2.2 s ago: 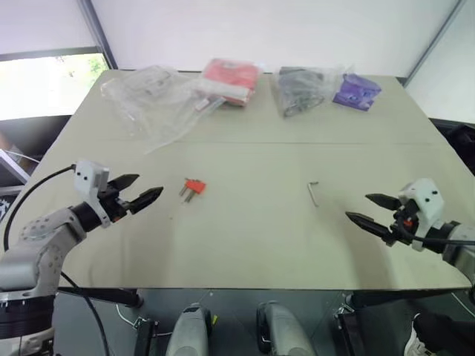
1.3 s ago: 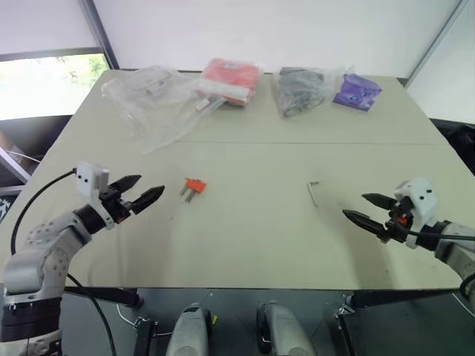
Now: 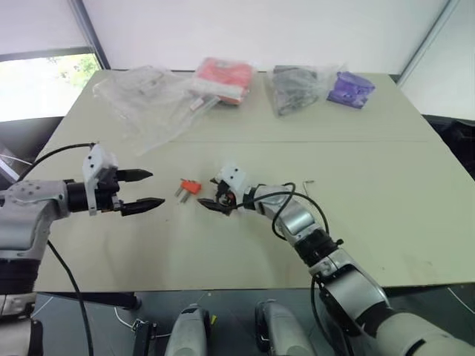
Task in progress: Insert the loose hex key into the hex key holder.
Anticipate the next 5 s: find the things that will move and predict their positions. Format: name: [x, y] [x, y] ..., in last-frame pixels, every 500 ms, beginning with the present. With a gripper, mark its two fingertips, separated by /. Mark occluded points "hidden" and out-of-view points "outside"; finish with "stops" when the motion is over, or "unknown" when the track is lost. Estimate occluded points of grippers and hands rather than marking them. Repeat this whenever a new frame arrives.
orange hex key holder with keys: [189, 188] [189, 188] [189, 188] [206, 156] [215, 135] [215, 134] [217, 140] [219, 142] [219, 142] [215, 141] [214, 140]
left gripper: [154, 174]/[165, 200] [154, 178]/[169, 202] [156, 178]/[172, 202] [183, 140]/[195, 160] [208, 125]/[217, 142] [215, 128]/[225, 142] [218, 132]/[226, 140] stops
right gripper: [210, 180]/[197, 200] [201, 180]/[188, 198] [198, 181]/[189, 193] [213, 147]/[212, 162] [222, 124]/[224, 142] [224, 123]/[225, 141] [225, 128]/[227, 146] [225, 131]/[228, 148] [226, 131]/[228, 148] [222, 130]/[225, 148] [222, 130]/[224, 154]

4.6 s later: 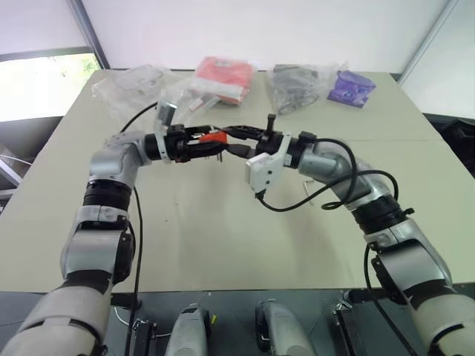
orange hex key holder with keys: [214, 141] [215, 140] [211, 146] [213, 162] [224, 167] [224, 167] [223, 162] [220, 143] [233, 135] [245, 130] [246, 128]
silver L-shaped hex key: [307, 191] [307, 191] [307, 191] [307, 191] [307, 191] [307, 191] [303, 176] [284, 90] [264, 79] [254, 86] [258, 89]
left gripper: [215, 128]/[229, 145] [220, 132]/[229, 142] [220, 142]/[225, 148] [222, 159]/[227, 165] [233, 165]/[239, 171] [233, 164]/[239, 170] [232, 159]/[237, 165] [229, 140]/[235, 147] [242, 132]/[248, 139] [254, 127]/[260, 135] [256, 125]/[262, 133]
right gripper: [220, 130]/[224, 148] [222, 130]/[224, 155] [252, 135]/[244, 164] [302, 150]/[280, 178] [311, 164]/[288, 191] [304, 173]/[292, 190] [300, 167]/[296, 170] [284, 75]/[279, 77] [264, 64]/[259, 65] [254, 71]/[249, 72] [258, 74]/[253, 74]

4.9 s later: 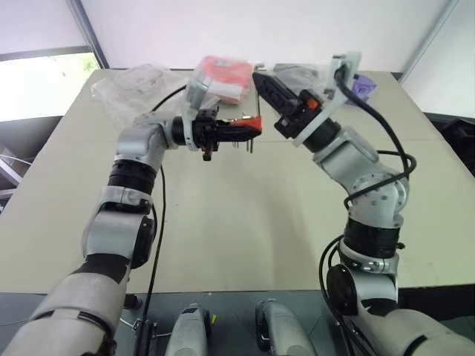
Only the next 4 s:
orange hex key holder with keys: [246, 128] [245, 129] [245, 131] [245, 132] [245, 128] [244, 124] [225, 151] [204, 186] [199, 188]
silver L-shaped hex key: [258, 88] [258, 93] [259, 98] [257, 106] [254, 115] [252, 125] [233, 153] [211, 187] [206, 185]
left gripper: [256, 125]/[262, 133] [255, 126]/[261, 134] [254, 127]/[260, 135] [254, 128]/[260, 136] [254, 125]/[260, 132] [253, 121]/[260, 128] [232, 148]/[238, 154] [208, 180]/[216, 186] [200, 176]/[212, 184]
right gripper: [258, 73]/[252, 73] [260, 78]/[255, 79] [263, 83]/[258, 84] [259, 94]/[251, 97] [260, 104]/[247, 109] [262, 113]/[243, 122] [269, 136]/[252, 157] [260, 167]/[248, 204] [258, 170]/[247, 206]

